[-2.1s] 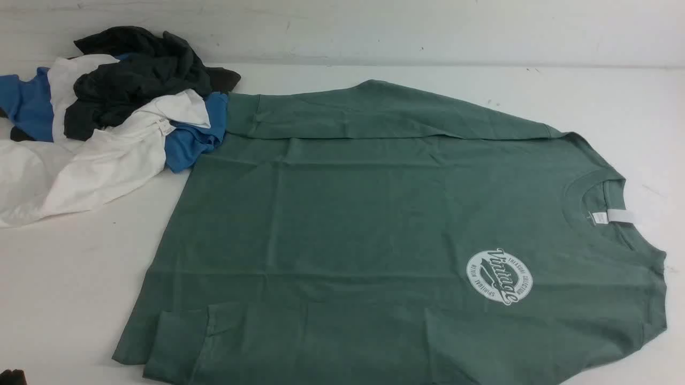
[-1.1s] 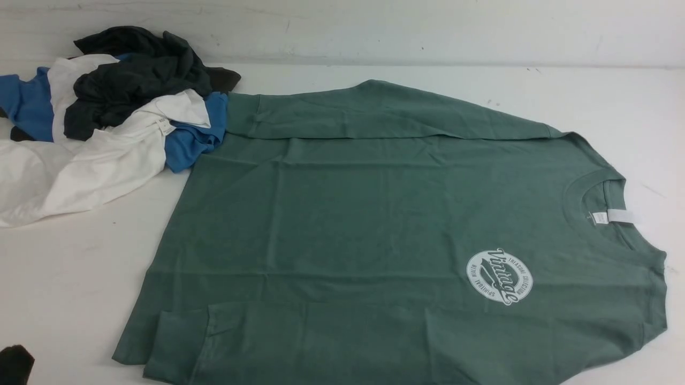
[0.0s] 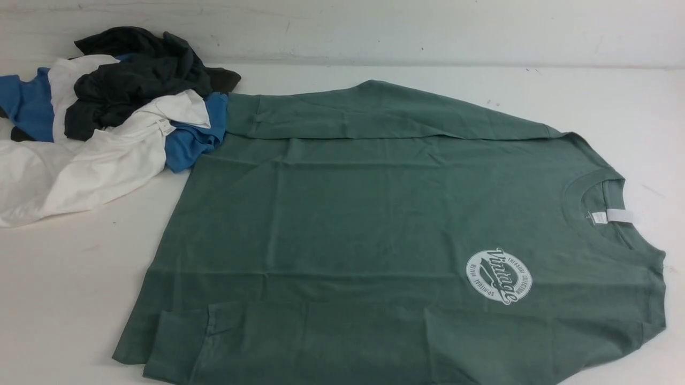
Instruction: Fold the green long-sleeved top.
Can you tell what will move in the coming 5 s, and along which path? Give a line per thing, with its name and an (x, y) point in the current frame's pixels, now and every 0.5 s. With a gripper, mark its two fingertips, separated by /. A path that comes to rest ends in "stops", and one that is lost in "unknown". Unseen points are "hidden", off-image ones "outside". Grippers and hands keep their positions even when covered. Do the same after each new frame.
green long-sleeved top: (385, 244) (385, 244) (385, 244) (385, 244) (385, 243) (384, 240) (376, 231) stops
robot's left gripper: outside (104, 368)/(104, 368) (153, 322)/(154, 322) (156, 323)/(189, 331) (178, 335)/(181, 336) (224, 197)/(227, 198) (213, 95)/(216, 96) (221, 144)/(224, 146) (165, 118)/(193, 133) (172, 142)/(172, 142) (117, 306)/(117, 306)
robot's right gripper: outside outside (664, 335)/(664, 335) (657, 342)/(657, 342) (656, 342)/(656, 342) (656, 334)/(656, 334) (658, 319)/(658, 319) (662, 338)/(662, 338) (671, 319)/(672, 319) (542, 303)/(551, 299) (436, 311)/(469, 292)

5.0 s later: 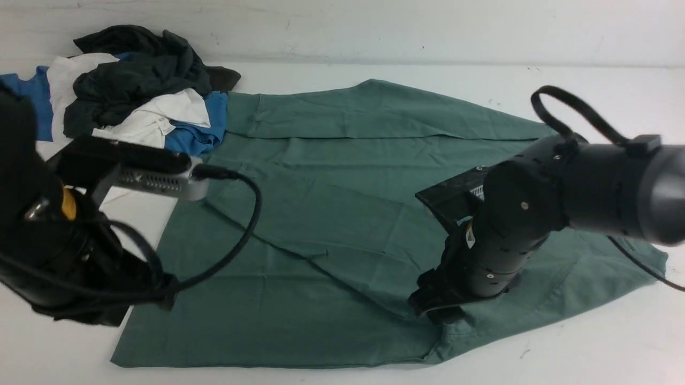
green long-sleeved top: (375, 229) (405, 251) (435, 274) stops
robot's left gripper: (117, 306)/(117, 306) (78, 335)/(78, 335) (73, 340)/(73, 340) (125, 269)/(125, 269) (189, 160)/(192, 160) (227, 150)/(259, 153) (239, 165)/(270, 168) (251, 154)/(252, 154) (230, 148)/(243, 150) (232, 159)/(251, 163) (236, 162)/(254, 165)
robot's right gripper: (436, 311)/(469, 292) (470, 345)/(472, 344) outside outside (608, 381)/(643, 367) (611, 378)/(640, 366) (609, 374)/(637, 362) (600, 363)/(629, 352) (601, 368)/(630, 357) stops

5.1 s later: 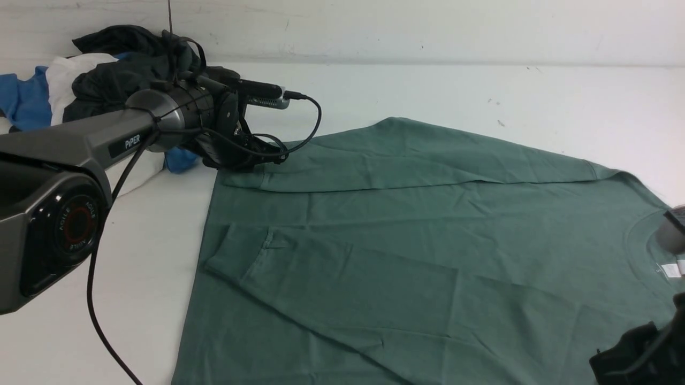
robot's left gripper: (238, 163)/(252, 165) (232, 134)/(233, 134) (245, 140)/(246, 141) (222, 214)/(223, 214) (198, 307)/(199, 307) (196, 302)/(207, 303) (169, 298)/(185, 302) (147, 266)/(147, 266) (119, 275)/(119, 275) stops
robot's right gripper: (602, 369)/(631, 358) (608, 364)/(637, 353) outside (679, 301)/outside (675, 300)/outside (669, 302)/outside (641, 219)/(654, 217) (509, 130)/(520, 127) (444, 160)/(469, 155) (439, 177)/(451, 175) (458, 142)/(459, 141)

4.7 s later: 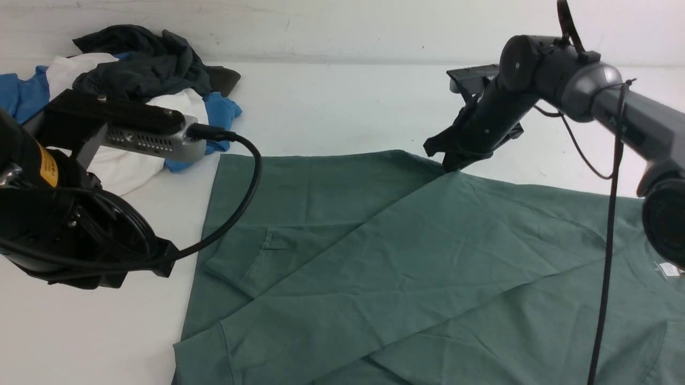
robot's left gripper: (115, 273)/(115, 273) (115, 273)/(115, 273) (115, 273)/(115, 273) (113, 313)/(113, 313) outside outside outside outside outside outside outside
robot's right gripper: (447, 165)/(449, 165) (462, 134)/(463, 134) (456, 127)/(472, 121) (498, 65)/(499, 65) (579, 231)/(579, 231) (614, 355)/(614, 355) (584, 350)/(584, 350) (579, 350)/(579, 350) (576, 364)/(576, 364) outside outside

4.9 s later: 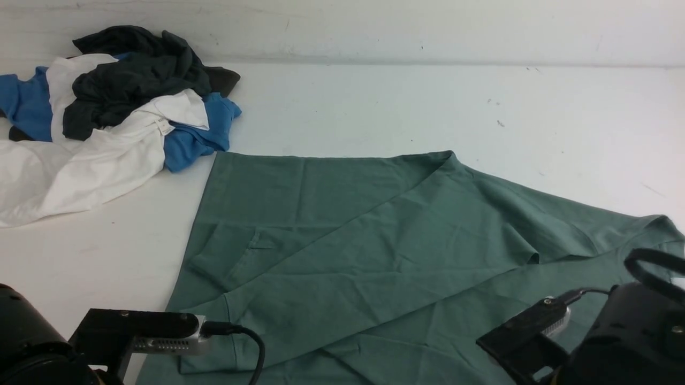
green long-sleeved top: (421, 291) (414, 292) (408, 277) (399, 224) (398, 213) stops
robot's left gripper: outside outside (98, 321)/(101, 321) (143, 105)/(146, 105) (210, 139)/(212, 139) (194, 138)/(218, 137) (207, 101)/(210, 101) (220, 237)/(220, 237) (204, 247)/(204, 247) stops
robot's right gripper: outside outside (555, 337)/(557, 335) (500, 117)/(502, 116) (458, 146)/(462, 145) (451, 154)/(477, 145) (461, 101)/(491, 92) (656, 155)/(658, 155) (645, 215)/outside (637, 230)/(639, 230) (665, 207)/(667, 207)

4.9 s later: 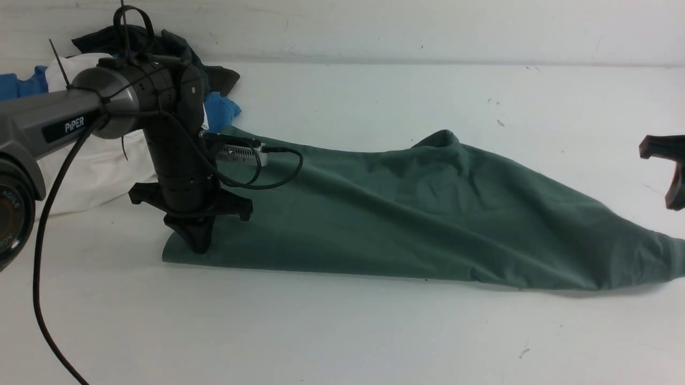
green long-sleeved top: (400, 215) (402, 215) (404, 215) (420, 217) (439, 224) (446, 226) (446, 226) (446, 227) (446, 228) (439, 232) (424, 239)
robot's left gripper: (204, 247)/(204, 247) (204, 247)/(204, 247) (205, 247)/(205, 247) (207, 248)/(207, 248) (206, 239)/(206, 239) (249, 229)/(249, 229) (267, 257)/(267, 257) (267, 257)/(267, 257) (249, 230)/(249, 230) (242, 249)/(242, 249) (229, 281)/(229, 281)
robot's right gripper: (671, 205)/(671, 205) (654, 238)/outside (645, 253)/(650, 254) outside outside (642, 210)/(660, 212) (484, 177)/(484, 177) (494, 154)/(494, 154) (522, 125)/(522, 125) (666, 203)/(666, 203) outside

